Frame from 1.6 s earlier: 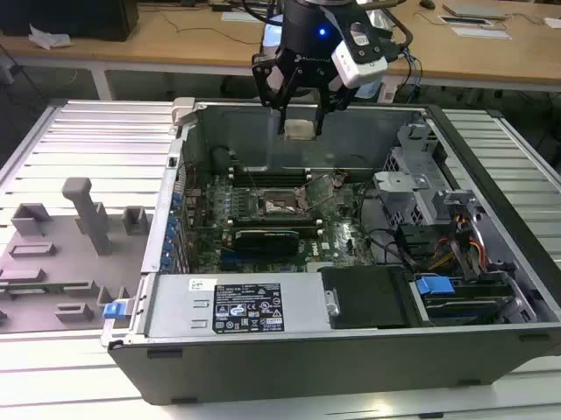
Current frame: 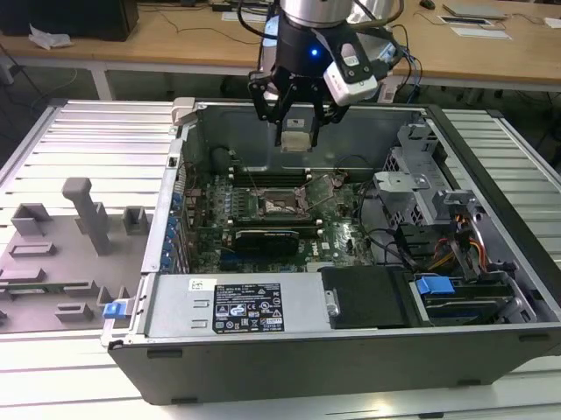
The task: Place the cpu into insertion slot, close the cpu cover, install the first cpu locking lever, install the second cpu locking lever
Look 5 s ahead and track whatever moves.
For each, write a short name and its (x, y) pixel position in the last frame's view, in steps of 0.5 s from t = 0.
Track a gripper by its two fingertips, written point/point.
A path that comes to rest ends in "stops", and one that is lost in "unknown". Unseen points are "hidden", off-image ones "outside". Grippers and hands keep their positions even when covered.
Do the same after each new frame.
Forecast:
silver square CPU: (295, 141) (294, 148) (293, 156) (292, 164) (291, 167) (291, 170) (290, 173) stops
gripper: (311, 144)/(281, 143) (309, 150)/(280, 149) (308, 157)/(279, 156) (306, 165)/(278, 164) (305, 171)/(278, 170) (304, 176)/(277, 175) (304, 176)/(277, 175) (305, 177)/(278, 174) (306, 178)/(279, 174) stops

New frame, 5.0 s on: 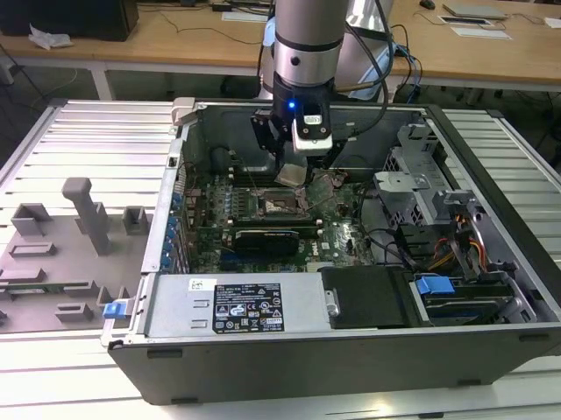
gripper: (308, 181)/(282, 173) (308, 183)/(284, 173) (308, 184)/(285, 172) (308, 185)/(287, 172) (308, 187)/(289, 173) (308, 188)/(290, 173) (307, 191)/(293, 173) (305, 193)/(296, 174) (304, 194)/(297, 175) (303, 196)/(297, 177) (299, 198)/(295, 179)

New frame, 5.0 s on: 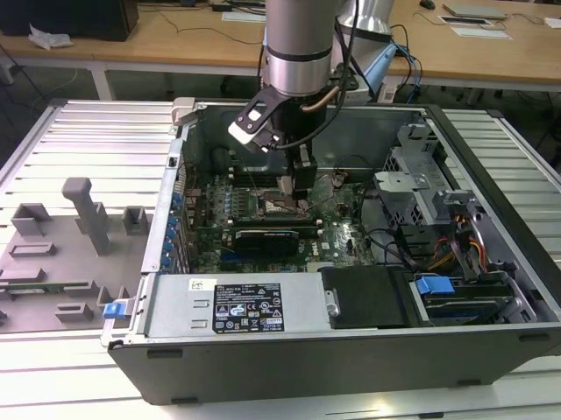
silver square CPU: (294, 185) (292, 186) (290, 188) (288, 189) (285, 191) (283, 192) (282, 195) (281, 197) stops
gripper: (299, 198)/(295, 179) (297, 201)/(294, 182) (295, 201)/(292, 183) (292, 202)/(290, 184) (289, 204)/(286, 185) (287, 205)/(284, 186) (284, 207)/(282, 189) (283, 210)/(282, 192) stops

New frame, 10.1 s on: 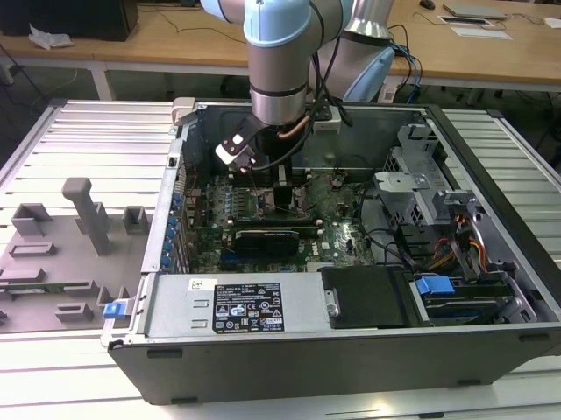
gripper: (283, 212)/(281, 194) (283, 212)/(281, 194) (283, 213)/(281, 193) (283, 211)/(281, 191) (283, 208)/(281, 188) (283, 208)/(281, 188) (283, 202)/(282, 197) (282, 199)/(282, 199) (283, 197)/(283, 196) (283, 189)/(283, 189) (284, 182)/(284, 181)

